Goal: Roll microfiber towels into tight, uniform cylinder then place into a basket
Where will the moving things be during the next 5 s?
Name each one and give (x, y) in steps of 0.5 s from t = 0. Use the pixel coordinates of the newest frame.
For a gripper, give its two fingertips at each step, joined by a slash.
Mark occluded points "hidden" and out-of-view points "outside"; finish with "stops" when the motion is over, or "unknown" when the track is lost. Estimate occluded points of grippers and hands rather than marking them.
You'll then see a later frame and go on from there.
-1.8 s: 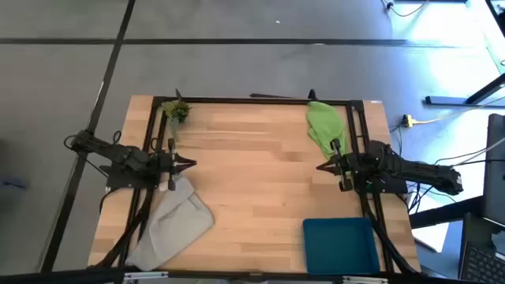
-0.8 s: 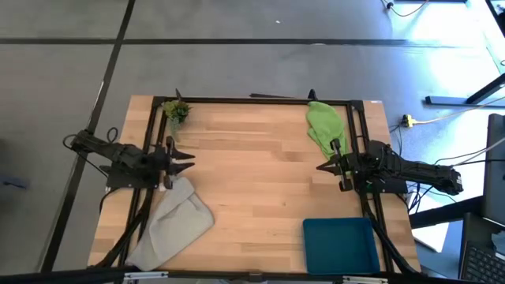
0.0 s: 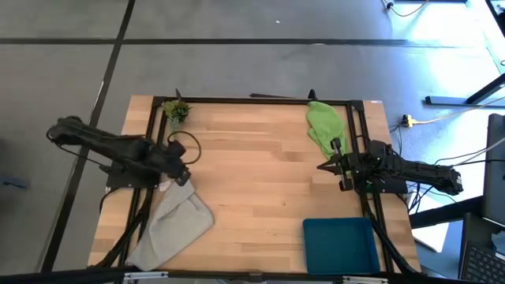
gray microfiber towel: (173, 223) (173, 223) (173, 223) (173, 223) (173, 223) (175, 219) (192, 197) (207, 180) (211, 176) stops
robot's left gripper: (184, 165)/(188, 169) (181, 169)/(185, 172) (178, 167)/(183, 170) (180, 168)/(184, 171) (181, 169)/(181, 170) (190, 160)/(190, 160) (227, 138)/(227, 138) (247, 128)/(247, 128) (248, 127)/(248, 129) (228, 132)/(228, 135) (222, 135)/(223, 137)

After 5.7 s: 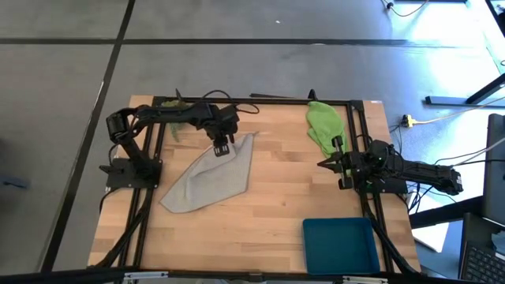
robot's left gripper: (223, 139)/(224, 143) (223, 141)/(224, 145) (222, 142)/(224, 145) (223, 143)/(223, 143) (226, 135)/(226, 135) (211, 127)/(211, 127) (204, 131)/(204, 131) (201, 131)/(201, 131) stops
robot's right gripper: (318, 165)/(317, 165) (317, 164)/(317, 164) (317, 164)/(317, 164) (317, 164)/(317, 164) (317, 164)/(317, 164) (316, 155)/(316, 155) (298, 144)/(298, 143) (271, 136)/(272, 132) (261, 140)/(262, 134) stops

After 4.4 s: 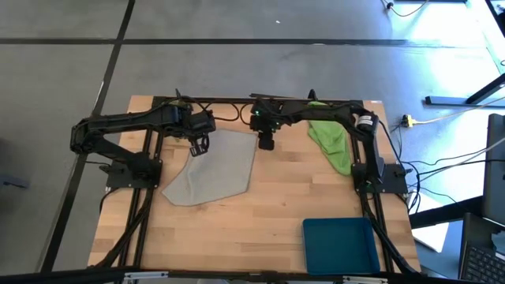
gray microfiber towel: (214, 167) (214, 167) (214, 167) (214, 159) (217, 140) (226, 112) (241, 93) (246, 94) (240, 115) (233, 136) (228, 153)
robot's left gripper: (200, 131)/(200, 131) (200, 131)/(200, 131) (200, 131)/(200, 131) (196, 123)/(196, 123) (193, 106)/(193, 106) (192, 82)/(192, 82) (209, 62)/(209, 62) (210, 69)/(210, 69) (200, 99)/(200, 99) (195, 130)/(195, 130) (187, 160)/(187, 160)
robot's right gripper: (258, 136)/(259, 130) (260, 138)/(260, 132) (262, 133)/(262, 133) (259, 121)/(259, 121) (253, 101)/(253, 101) (274, 83)/(274, 83) (287, 67)/(287, 67) (287, 70)/(287, 70) (281, 103)/(281, 103) (279, 135)/(279, 135) (269, 162)/(269, 162)

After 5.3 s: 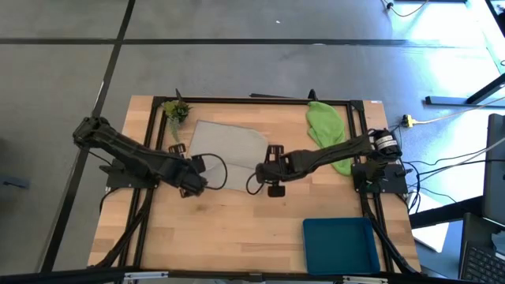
gray microfiber towel: (227, 157) (228, 153) (228, 148) (229, 147) (229, 146) (229, 146) (229, 146) (228, 147) (229, 151) stops
robot's left gripper: (191, 168)/(191, 168) (190, 149)/(190, 149) (195, 133)/(195, 133) (197, 123)/(197, 123) (197, 122)/(197, 122) (196, 117)/(198, 120) (206, 148)/(208, 151) (201, 153)/(203, 156) (204, 139)/(206, 143) (209, 138)/(211, 142) (206, 153)/(207, 157)
robot's right gripper: (268, 170)/(268, 170) (269, 152)/(269, 152) (275, 137)/(275, 137) (274, 131)/(274, 131) (274, 131)/(275, 129) (271, 133)/(274, 125) (260, 151)/(262, 141) (260, 153)/(262, 144) (258, 170)/(261, 161) (255, 163)/(258, 153) (260, 156)/(264, 147)

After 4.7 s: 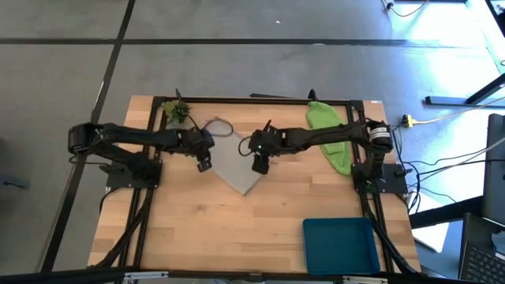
robot's left gripper: (209, 150)/(210, 153) (204, 151)/(206, 154) (207, 140)/(208, 144) (214, 153)/(215, 156) (217, 169)/(217, 173) (215, 166)/(216, 170) (214, 160)/(215, 164) (210, 160)/(211, 164) (211, 174)/(211, 179) (209, 182)/(209, 186) (209, 182)/(209, 187)
robot's right gripper: (254, 157)/(257, 147) (262, 160)/(265, 151) (258, 175)/(261, 166) (246, 155)/(249, 145) (242, 151)/(243, 141) (246, 160)/(248, 150) (246, 168)/(247, 158) (245, 177)/(244, 166) (243, 203)/(239, 192) (242, 200)/(240, 191) (238, 192)/(238, 191)

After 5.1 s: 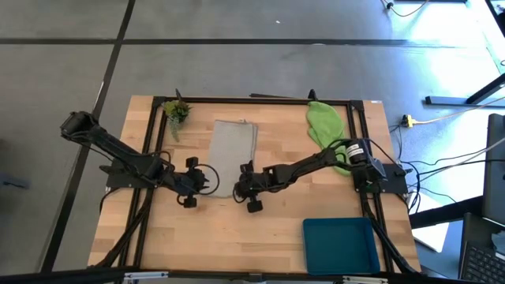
gray microfiber towel: (230, 159) (231, 150) (232, 141) (234, 135) (235, 131) (235, 131) (235, 131) (235, 132) (235, 133) (236, 151) (236, 169)
robot's left gripper: (209, 183)/(209, 187) (209, 181)/(209, 185) (209, 181)/(209, 185) (209, 181)/(209, 185) (209, 181)/(209, 185) (209, 181)/(209, 185) (210, 177)/(210, 181) (219, 146)/(221, 150) (222, 146)/(223, 150) (219, 170)/(220, 174) (216, 187)/(216, 191)
robot's right gripper: (238, 190)/(238, 189) (236, 165)/(237, 164) (241, 142)/(241, 141) (240, 132)/(240, 131) (242, 127)/(242, 127) (242, 128)/(243, 126) (240, 128)/(244, 120) (247, 143)/(251, 135) (249, 145)/(252, 136) (255, 142)/(259, 133) (257, 166)/(259, 155)

